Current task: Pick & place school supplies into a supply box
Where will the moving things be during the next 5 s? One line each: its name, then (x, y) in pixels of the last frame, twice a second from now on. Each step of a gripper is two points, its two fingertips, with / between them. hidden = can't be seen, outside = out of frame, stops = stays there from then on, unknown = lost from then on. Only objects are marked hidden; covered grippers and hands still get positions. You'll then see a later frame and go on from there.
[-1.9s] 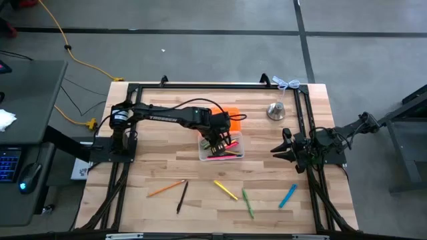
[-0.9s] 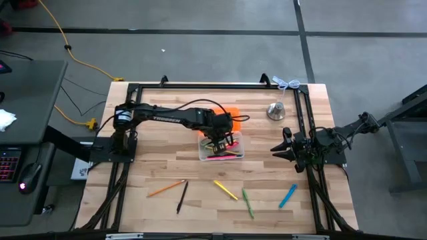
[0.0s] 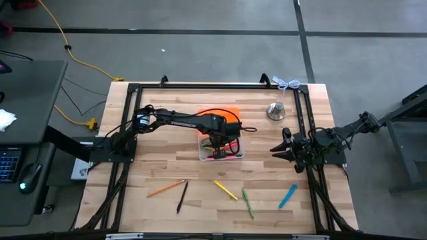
robot's left gripper: (219, 143)/(220, 144) (220, 143)/(220, 144) (220, 142)/(221, 146) (220, 138)/(221, 146) (220, 133)/(223, 141) (210, 156)/(213, 163) (207, 167)/(210, 175) (213, 168)/(214, 176) (223, 172)/(220, 180) (225, 175)/(221, 183) (226, 180)/(223, 187)

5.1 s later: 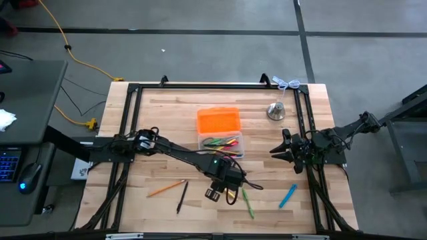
yellow pen: (225, 190) hidden hidden hidden hidden hidden hidden hidden (237, 158) (243, 153) (242, 144)
robot's left gripper: (225, 180)/(222, 187) (227, 188)/(223, 194) (229, 187)/(226, 194) (229, 189)/(225, 196) (226, 193)/(226, 194) (225, 190)/(224, 191) (227, 184)/(227, 185) (231, 166)/(231, 167) (238, 159)/(237, 160) (243, 154)/(243, 155) (242, 144)/(242, 146)

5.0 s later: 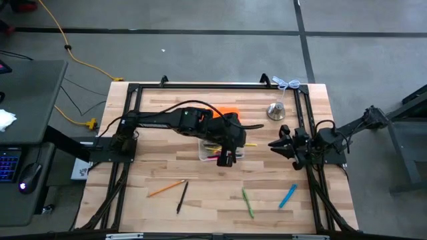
yellow pen: (242, 144) (240, 147) (246, 154) (251, 151) (255, 144) (257, 138) (258, 136) (257, 135) stops
robot's left gripper: (242, 144)/(242, 146) (240, 147)/(240, 148) (246, 154)/(246, 155) (253, 155)/(253, 157) (259, 142)/(259, 143) (259, 138)/(259, 139) (260, 135)/(260, 137) stops
robot's right gripper: (270, 149)/(269, 146) (271, 148)/(269, 145) (271, 149)/(270, 146) (271, 150)/(269, 148) (268, 149)/(266, 143) (269, 140)/(268, 133) (268, 137)/(267, 130) (259, 133)/(259, 125) (256, 134)/(256, 127) (256, 133)/(256, 129) (258, 131)/(258, 130)

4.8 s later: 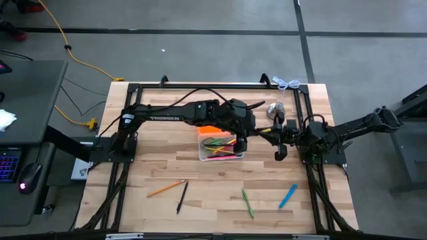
yellow pen: (256, 133) (256, 133) (257, 131) (256, 132) (254, 138) (255, 140) (253, 141) (254, 144) (262, 149) (260, 153) (245, 157)
robot's left gripper: (257, 134)/(257, 135) (257, 133)/(257, 136) (253, 128)/(253, 137) (237, 109)/(238, 121) (215, 121)/(217, 130) (212, 125)/(215, 134) (197, 128)/(201, 136) (187, 131)/(191, 138) (182, 133)/(186, 140) stops
robot's right gripper: (257, 131)/(257, 131) (258, 131)/(258, 130) (258, 129)/(258, 129) (257, 130)/(257, 129) (255, 135)/(255, 135) (255, 138)/(255, 138) (254, 137)/(254, 137) (256, 138)/(256, 138) (263, 145)/(263, 144) (276, 144)/(275, 143) (277, 143)/(277, 142)

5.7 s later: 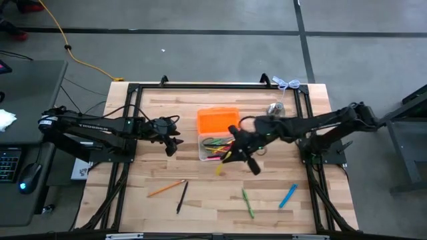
yellow pen: (223, 162) (218, 155) (217, 149) (214, 144) (212, 142) (213, 142) (217, 142) (220, 142) stops
robot's right gripper: (223, 160)/(223, 160) (211, 159)/(211, 158) (215, 147)/(215, 146) (214, 140)/(214, 139) (206, 140)/(206, 139) (212, 141)/(212, 141) (216, 140)/(216, 139) (224, 143)/(224, 143) stops

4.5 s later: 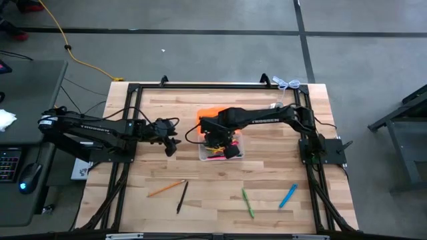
robot's right gripper: (221, 143)/(221, 143) (222, 145)/(222, 145) (220, 146)/(220, 146) (220, 147)/(220, 147) (219, 146)/(218, 145) (218, 147)/(218, 146) (218, 148)/(217, 146) (221, 145)/(220, 143) (235, 142)/(235, 139) (244, 138)/(244, 135) (257, 142)/(257, 140)

